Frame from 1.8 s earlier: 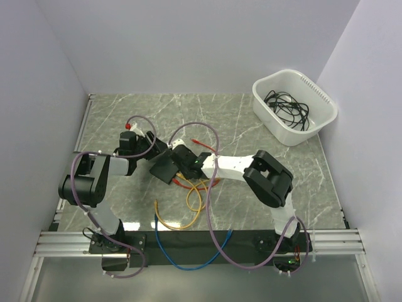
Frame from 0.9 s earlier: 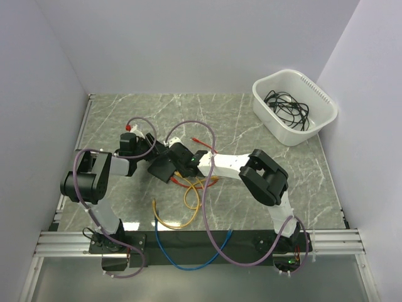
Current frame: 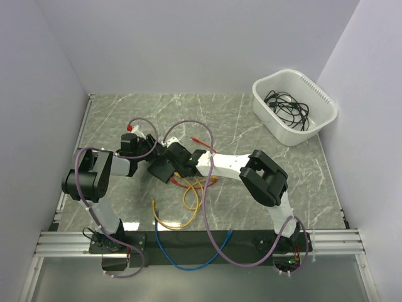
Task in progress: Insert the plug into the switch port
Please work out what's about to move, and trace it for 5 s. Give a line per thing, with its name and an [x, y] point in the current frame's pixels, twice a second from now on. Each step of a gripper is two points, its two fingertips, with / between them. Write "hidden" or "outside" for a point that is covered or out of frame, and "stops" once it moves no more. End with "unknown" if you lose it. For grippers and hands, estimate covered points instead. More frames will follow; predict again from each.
black network switch: [167, 165] [167, 165] [168, 165] [170, 165] [170, 165] [171, 172] [171, 174] [163, 170] [160, 169] stops
red ethernet cable: [201, 169] [201, 169] [201, 171] [201, 172] [201, 172] [202, 177] [202, 178] [197, 178] stops
yellow ethernet cable: [178, 205] [178, 206] [176, 207] [175, 208] [175, 208] [179, 213] [180, 214] [166, 211] [161, 210] stops
looped yellow ethernet cable: [196, 190] [195, 191] [194, 191] [195, 192] [195, 192] [198, 197] [199, 198] [190, 194] [187, 192] stops
robot's left gripper: [163, 152]/[168, 149] [164, 152]/[169, 149] [168, 151]/[173, 150] [171, 151]/[175, 150] [171, 151]/[175, 150] [172, 158]/[175, 157] [171, 159]/[174, 158] [180, 161]/[182, 161] [180, 161]/[182, 160] [174, 164]/[177, 162] [162, 159]/[171, 154]
robot's right gripper: [184, 171]/[185, 170] [184, 171]/[186, 171] [186, 173]/[187, 172] [187, 173]/[188, 173] [186, 174]/[187, 173] [188, 179]/[189, 178] [187, 180]/[188, 179] [175, 176]/[176, 175] [175, 174]/[176, 173] [175, 171]/[182, 165] [179, 167]/[189, 161]

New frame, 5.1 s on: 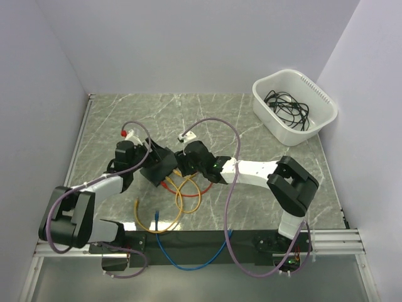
blue ethernet cable: [188, 250] [188, 250] [188, 250] [188, 250] [188, 250] [188, 250] [188, 250] [188, 250] [188, 250] [188, 247] [188, 234]
robot's left gripper: [159, 157]/[169, 152] [142, 158]/[151, 149] [146, 156]/[155, 148] [154, 157]/[162, 150] [152, 154]/[162, 147] [127, 142]/[141, 134] [122, 150]/[136, 140] [123, 154]/[137, 143] stops
robot's right gripper: [179, 168]/[189, 162] [171, 172]/[181, 167] [172, 171]/[181, 168] [168, 171]/[177, 167] [180, 164]/[190, 158] [182, 212]/[191, 202] [184, 231]/[193, 220] [164, 245]/[173, 232] [159, 249]/[166, 238] [160, 246]/[161, 245] [177, 254]/[177, 254]

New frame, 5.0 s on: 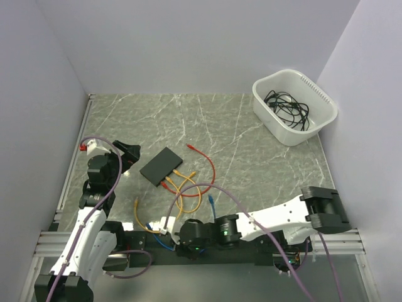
blue ethernet cable: [188, 234] [189, 236] [189, 236] [189, 236] [190, 231] [195, 225] [205, 216] [210, 203] [212, 199] [212, 197] [212, 196]
robot's left gripper: [124, 157]/[138, 146] [123, 157]/[137, 146] [121, 156]/[135, 146] [121, 157]/[135, 146] [121, 157]/[135, 146] [121, 157]/[135, 146] [126, 156]/[140, 146] [147, 159]/[155, 156] [165, 163]/[170, 162] [170, 164]/[175, 163] [173, 165]/[177, 164]
robot's right gripper: [177, 254]/[177, 254] [167, 255]/[171, 244] [156, 243]/[161, 233] [153, 244]/[159, 235] [156, 238]/[156, 237] [174, 248]/[174, 248] [181, 226]/[181, 226] [186, 207]/[186, 207] [188, 196]/[188, 196] [185, 190]/[185, 190] [183, 187]/[183, 187]

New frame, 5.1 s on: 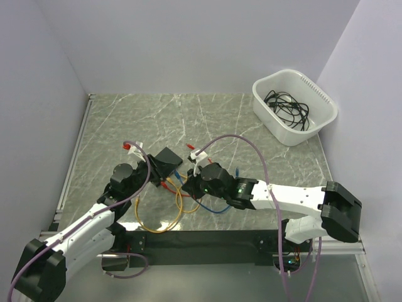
blue ethernet cable: [212, 196] [212, 194] [212, 194] [211, 194] [211, 194] [211, 194] [211, 194] [227, 190] [238, 184] [231, 178] [224, 178]
robot's left gripper: [174, 165]/[177, 165] [174, 165]/[177, 165] [176, 165]/[177, 165] [177, 166]/[177, 166] [176, 166]/[177, 166] [176, 166]/[177, 166] [176, 166]/[177, 166] [169, 164]/[176, 162] [156, 155]/[168, 151] [147, 153]/[157, 148] [145, 153]/[155, 148]
robot's right gripper: [183, 186]/[183, 186] [182, 185]/[182, 185] [182, 185]/[183, 184] [173, 175]/[181, 171] [176, 175]/[181, 172] [175, 177]/[180, 175] [176, 176]/[178, 175] [192, 167]/[193, 167] [207, 160]/[209, 160] [197, 163]/[198, 162] [187, 170]/[188, 169]

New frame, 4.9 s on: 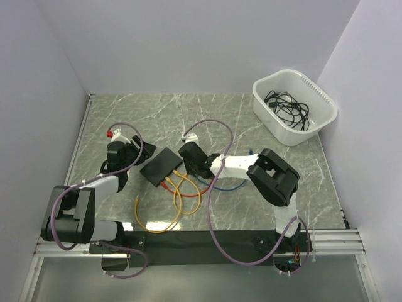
black network switch: [161, 167] [161, 169] [161, 169] [161, 169] [161, 169] [161, 169] [161, 169] [162, 168] [165, 169] [171, 170] [175, 170]
blue ethernet cable: [225, 177] [222, 182] [220, 185] [219, 185] [218, 184] [218, 184] [219, 183] [220, 181] [223, 178] [228, 178] [232, 178]
red ethernet cable: [195, 177] [193, 181] [192, 181] [192, 181] [192, 181] [192, 181] [192, 181] [194, 180] [198, 179] [203, 180] [206, 181]
yellow ethernet cable: [162, 209] [158, 210] [158, 210] [158, 210] [158, 210] [158, 210] [158, 210] [161, 210] [167, 210] [171, 212] [174, 212]
looped yellow ethernet cable: [187, 193] [183, 198] [180, 199] [178, 200] [178, 200] [178, 200] [179, 200] [182, 198] [188, 197] [192, 200] [195, 201]
robot's left gripper: [145, 152]/[155, 146] [148, 154]/[157, 148] [151, 156]/[159, 151] [155, 155]/[161, 151] [158, 154]/[164, 150] [160, 153]/[166, 149] [163, 152]/[168, 149] [165, 150]/[169, 148] [167, 151]/[171, 149] [175, 152]/[177, 152] [180, 152]/[182, 152]
robot's right gripper: [188, 168]/[190, 167] [187, 173]/[189, 172] [186, 181]/[188, 181] [186, 177]/[188, 176] [183, 175]/[185, 175] [185, 174]/[186, 173] [184, 174]/[186, 173] [185, 172]/[187, 172] [189, 171]/[190, 170] [194, 174]/[195, 173] [198, 175]/[199, 173]

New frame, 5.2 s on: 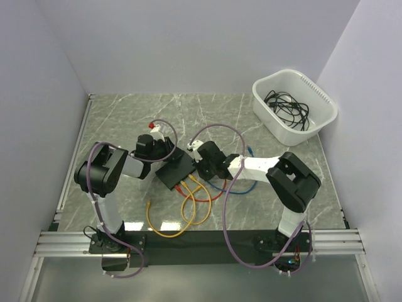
blue ethernet cable: [232, 178] [235, 177] [237, 174] [238, 173] [239, 170] stops
red ethernet cable: [207, 181] [210, 180] [211, 180] [212, 179] [213, 177] stops
yellow ethernet cable: [175, 212] [178, 213] [180, 212] [180, 211] [182, 209] stops
looped yellow ethernet cable: [196, 201] [198, 201] [199, 201] [201, 199] [203, 197] stops
robot's left gripper: [182, 152]/[184, 152] [186, 153]/[188, 153] [189, 152]/[191, 152] [190, 151]/[192, 151] [188, 149]/[191, 150] [182, 146]/[191, 144] [156, 149]/[174, 143] [143, 163]/[161, 157] [134, 163]/[152, 156] [127, 161]/[146, 153] [109, 161]/[129, 152]
robot's right gripper: [199, 175]/[201, 174] [203, 174]/[204, 173] [205, 173]/[206, 172] [205, 171]/[206, 170] [206, 169]/[207, 168] [195, 160]/[200, 156] [190, 157]/[202, 151] [187, 163]/[204, 156] [194, 178]/[211, 167] [213, 183]/[230, 173] [211, 184]/[228, 174]

